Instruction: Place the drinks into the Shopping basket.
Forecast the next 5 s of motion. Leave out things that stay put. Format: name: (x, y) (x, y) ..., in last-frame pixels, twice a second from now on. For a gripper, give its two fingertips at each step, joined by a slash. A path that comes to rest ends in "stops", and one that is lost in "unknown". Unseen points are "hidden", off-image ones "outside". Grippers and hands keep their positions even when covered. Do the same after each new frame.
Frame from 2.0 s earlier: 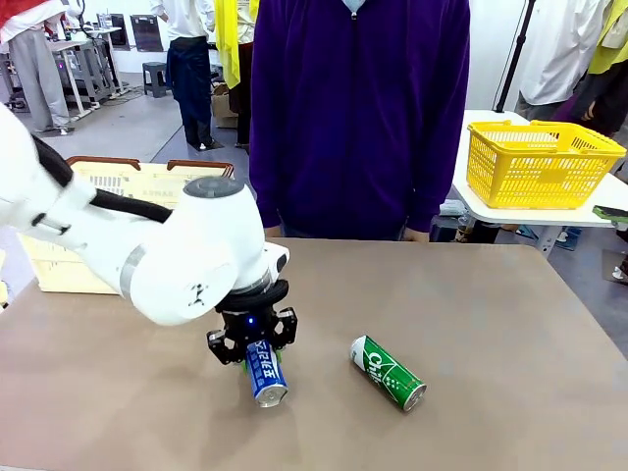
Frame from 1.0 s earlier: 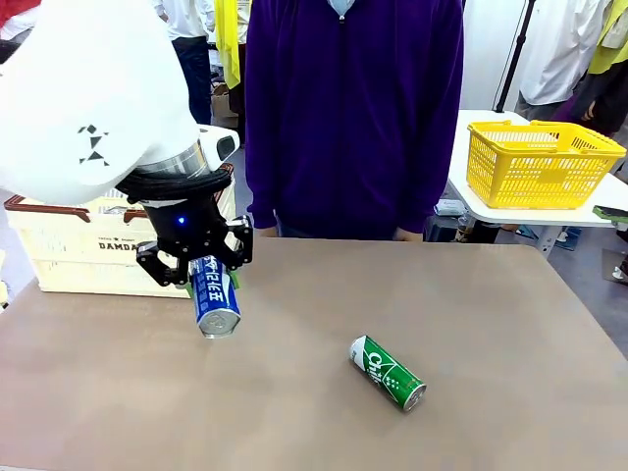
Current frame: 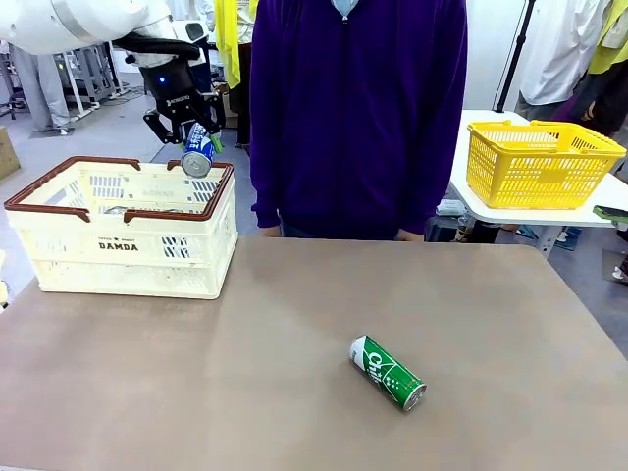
blue drink can: (200, 150) (197, 163) (189, 186) (184, 200) (184, 206) (187, 207) (183, 231) (180, 251) stops
robot's left gripper: (218, 152)/(193, 157) (218, 163)/(193, 167) (207, 189)/(185, 189) (199, 201)/(177, 202) (201, 209)/(179, 210) (203, 209)/(181, 210) (201, 226)/(178, 227) (207, 215)/(170, 218) (191, 185)/(154, 191) (115, 81)/(97, 122) (26, 140)/(26, 191)

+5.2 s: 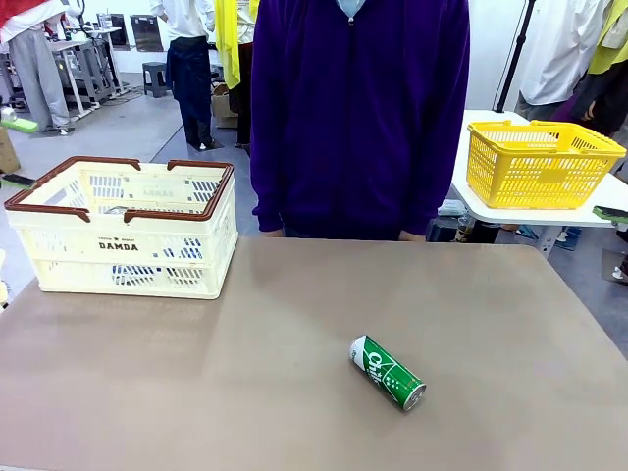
robot's left gripper: (32, 133)/(30, 184) (38, 121)/(35, 172) (52, 111)/(46, 160) (218, 126)/(167, 146) (343, 260)/(282, 258) (409, 361)/(348, 353) (433, 348)/(374, 346) (432, 349)/(372, 346) (432, 349)/(372, 347) (428, 342)/(370, 345) (415, 334)/(367, 351)

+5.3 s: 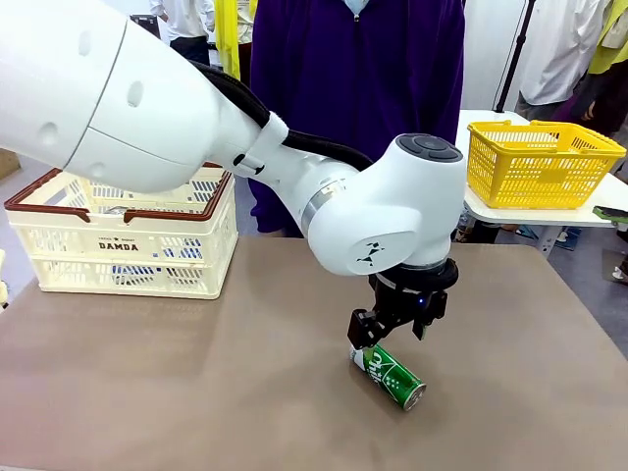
green soda can: (388, 373) (387, 373) (385, 375) (383, 376) (383, 371) (380, 344) (369, 282) (314, 228) (228, 179) (143, 130) (95, 132)
robot's left gripper: (419, 336)/(370, 353) (415, 354)/(366, 368) (405, 370)/(359, 383) (402, 373)/(359, 384) (392, 378)/(367, 385) (396, 338)/(372, 344) (388, 272)/(356, 270) (384, 272)/(354, 267) (354, 227)/(326, 225) (184, 131)/(160, 134) (109, 147)/(83, 152)

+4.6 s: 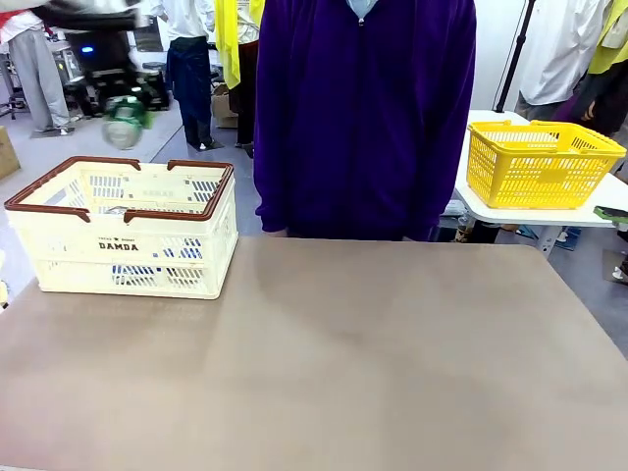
blue drink can: (178, 252) (178, 252) (178, 252) (178, 252) (178, 252) (175, 254) (169, 255) stops
green soda can: (126, 120) (87, 135) (132, 156) (169, 189) (174, 219) (173, 232) (180, 241) (185, 247) stops
robot's left gripper: (154, 132)/(130, 134) (114, 147)/(89, 151) (149, 159)/(126, 162) (186, 197)/(165, 201) (188, 228)/(168, 229) (186, 235)/(163, 236) (193, 226)/(153, 227) (174, 176)/(132, 179) (61, 92)/(45, 129) outside outside

